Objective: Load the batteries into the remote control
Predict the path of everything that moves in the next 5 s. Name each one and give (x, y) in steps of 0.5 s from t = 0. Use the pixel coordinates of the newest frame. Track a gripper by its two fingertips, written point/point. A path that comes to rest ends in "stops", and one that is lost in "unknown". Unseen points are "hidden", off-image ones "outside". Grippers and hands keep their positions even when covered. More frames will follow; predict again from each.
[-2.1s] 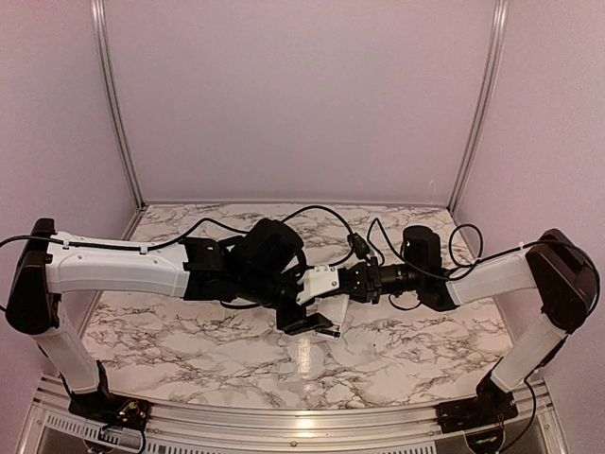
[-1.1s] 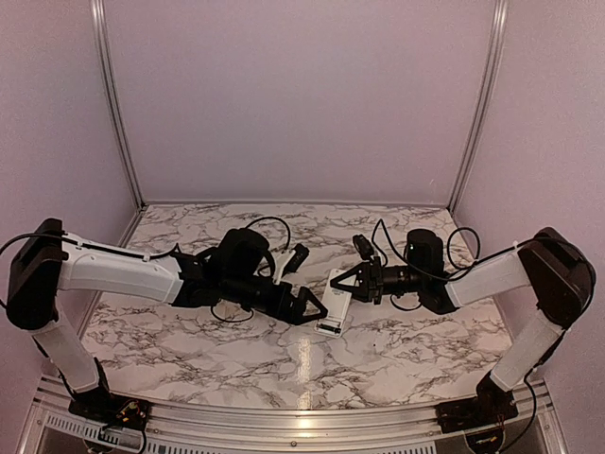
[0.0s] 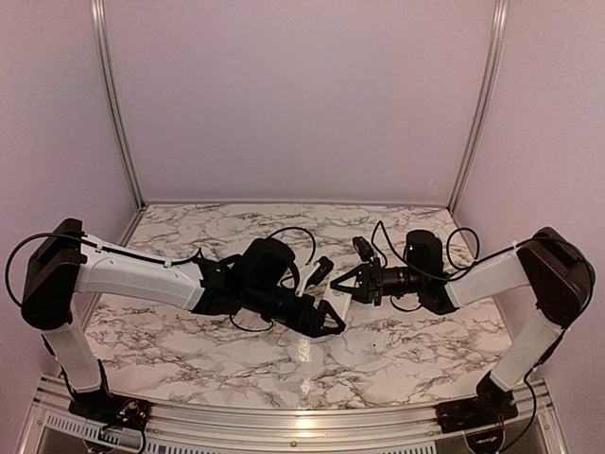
white remote control: (335, 304) (335, 304) (336, 304) (337, 303) (338, 300) (342, 297) (354, 294) (361, 296) stops
black and copper battery: (328, 331) (328, 331) (329, 332) (330, 330) (331, 327) (335, 324) (345, 321) (352, 322) stops
robot's left gripper: (324, 322)/(345, 329) (325, 324)/(341, 329) (326, 325)/(336, 328) (325, 326)/(338, 331) (325, 322)/(332, 324) (307, 295)/(329, 303) (274, 223)/(303, 229) (267, 225)/(285, 233) (274, 236)/(286, 243) (273, 244)/(281, 249) (278, 251)/(280, 253)
robot's right gripper: (332, 284)/(333, 287) (332, 284)/(333, 286) (333, 284)/(333, 287) (333, 283)/(334, 285) (335, 278)/(335, 280) (340, 279)/(340, 282) (356, 274)/(356, 276) (361, 277)/(361, 278) (360, 279)/(361, 281) stops

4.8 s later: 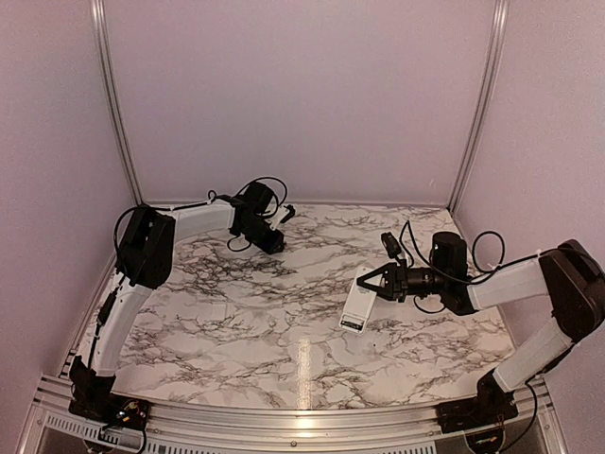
white remote control: (360, 300) (361, 298) (364, 303) (353, 312) (343, 321) (335, 322) (332, 321) (330, 320) (329, 320) (333, 313) (338, 302)
black and copper battery: (351, 326) (353, 324) (355, 331) (346, 339) (336, 348) (329, 349) (326, 348) (324, 347) (323, 346) (326, 340) (329, 329)
black and copper battery: (281, 247) (278, 252) (268, 272) (291, 301) (316, 329) (320, 338) (323, 341) (324, 341) (324, 341) (326, 334) (328, 323)
robot's left gripper: (276, 247)/(281, 250) (276, 255)/(278, 256) (268, 273)/(269, 275) (288, 277)/(289, 280) (309, 328)/(309, 331) (315, 336)/(315, 339) (314, 338)/(314, 341) (315, 339)/(315, 342) (316, 332)/(315, 344) (308, 312)/(309, 331) (277, 272)/(283, 278)
robot's right gripper: (359, 281)/(359, 283) (360, 279)/(360, 281) (362, 284)/(362, 286) (354, 293)/(354, 295) (339, 302)/(339, 304) (332, 303)/(332, 305) (328, 299)/(327, 302) (325, 300)/(325, 303) (325, 299)/(325, 301) (326, 298)/(325, 301) (338, 282)/(337, 285)

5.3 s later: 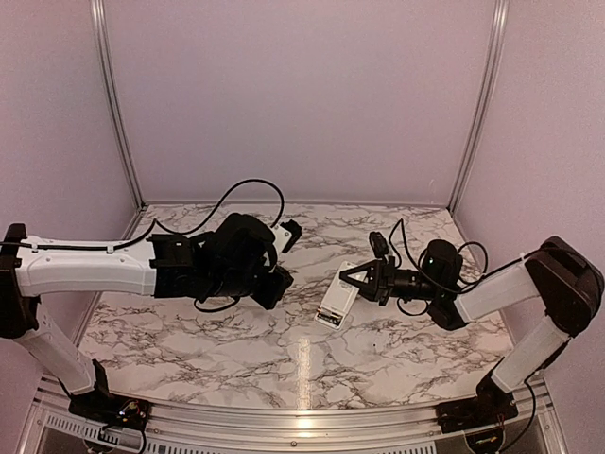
robot's left gripper: (284, 276)/(291, 282) (310, 289)/(315, 294) (316, 300)/(319, 303) (312, 292)/(321, 302) (283, 265)/(306, 280) (315, 303)/(331, 313) (326, 303)/(338, 309) (328, 306)/(336, 310) (327, 305)/(341, 312) (313, 276)/(334, 287) (311, 293)/(320, 300)

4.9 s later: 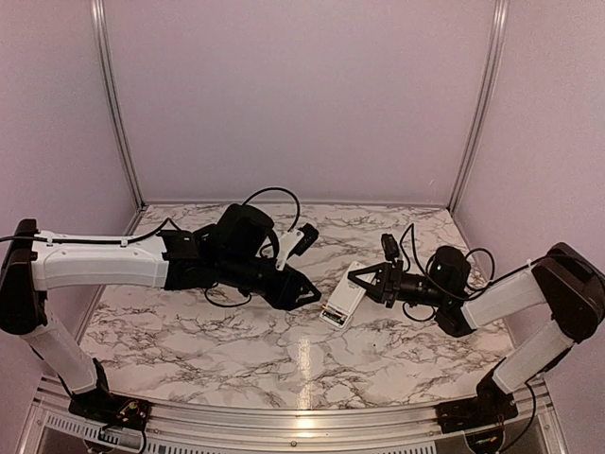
white remote control: (346, 295) (346, 297) (346, 297) (346, 297) (346, 298) (349, 301) (352, 306) (353, 308) (353, 308) stops
black and copper battery: (333, 320) (333, 322) (333, 322) (333, 322) (333, 322) (335, 326) (339, 330) (340, 333) (340, 333) (340, 330) (341, 327)
black and copper battery: (334, 313) (334, 315) (334, 316) (334, 316) (335, 317) (337, 321) (340, 326) (342, 328) (342, 328) (342, 325) (343, 323)
robot's left gripper: (310, 291)/(320, 297) (316, 297)/(323, 302) (319, 301)/(325, 306) (323, 304)/(327, 307) (326, 307)/(328, 309) (329, 312)/(330, 312) (332, 317)/(332, 317) (334, 320)/(334, 320) (335, 323)/(336, 324) (334, 319)/(334, 319) (335, 317)/(335, 317)
robot's right gripper: (350, 275)/(350, 277) (350, 277)/(350, 280) (350, 277)/(350, 279) (350, 277)/(350, 279) (350, 277)/(350, 280) (351, 281)/(351, 284) (353, 285)/(353, 288) stops

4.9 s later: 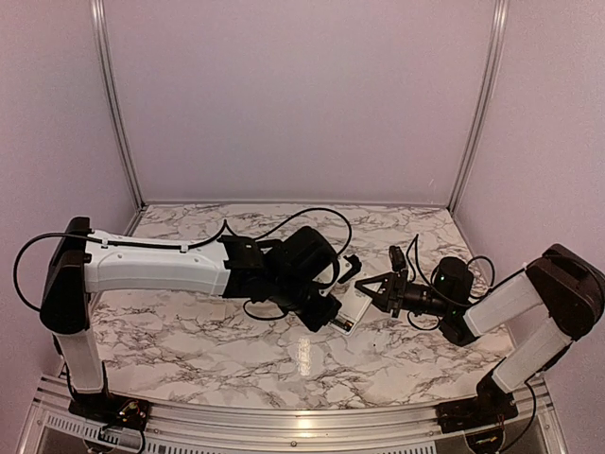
white remote control: (354, 304) (354, 304) (353, 297) (351, 289) (346, 285) (344, 285) (345, 283) (345, 284) (346, 289) (347, 294) (344, 295)
black and copper battery: (341, 327) (341, 327) (340, 321) (337, 315) (333, 312) (331, 312) (331, 310) (332, 311) (334, 315) (334, 318) (331, 319)
black and copper battery: (343, 323) (343, 323) (342, 316) (339, 311) (334, 307) (333, 307) (333, 305) (334, 306) (335, 310) (336, 314) (333, 315)
robot's left gripper: (335, 316)/(335, 316) (336, 318)/(339, 321) (307, 289)/(324, 302) (312, 301)/(327, 307) (328, 312)/(336, 315) (332, 311)/(338, 312) (327, 307)/(338, 311) (309, 288)/(325, 295) (256, 290)/(279, 298) (315, 282)/(344, 300) (332, 285)/(359, 305)
robot's right gripper: (356, 283)/(356, 286) (356, 284)/(356, 287) (357, 278)/(357, 280) (354, 267)/(353, 268) (346, 263)/(346, 264) (345, 263)/(345, 264) (346, 262)/(345, 263) (350, 263)/(349, 264) (350, 269)/(350, 270) (348, 274)/(349, 276) (345, 277)/(346, 280)

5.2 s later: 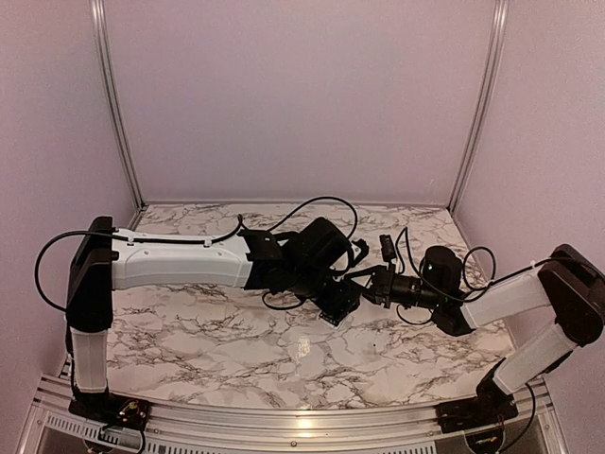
white remote control: (343, 296) (334, 304) (327, 314) (320, 324) (313, 333) stops
black and copper battery: (330, 320) (315, 326) (306, 328) (297, 330) (289, 333) stops
black and copper battery: (332, 316) (318, 323) (309, 326) (301, 329) (294, 333) stops
white battery cover: (216, 310) (216, 310) (216, 310) (216, 310) (216, 310) (216, 310) (216, 310) (217, 311) (219, 311) (221, 305) (227, 288)
robot's left gripper: (334, 288)/(356, 306) (324, 298)/(341, 313) (311, 304)/(320, 324) (313, 321)/(316, 341) (313, 327)/(314, 347) (313, 321)/(314, 354) (267, 266)/(286, 295) (216, 292)/(231, 306) (220, 305)/(229, 312) (225, 313)/(227, 315) (235, 293)/(235, 293)
robot's right gripper: (345, 278)/(346, 280) (345, 272)/(348, 282) (377, 266)/(383, 278) (407, 262)/(414, 273) (407, 266)/(413, 276) (407, 266)/(413, 275) (406, 266)/(413, 273) (403, 265)/(410, 271) (403, 265)/(409, 271) (392, 267)/(401, 267) (344, 294)/(356, 281)

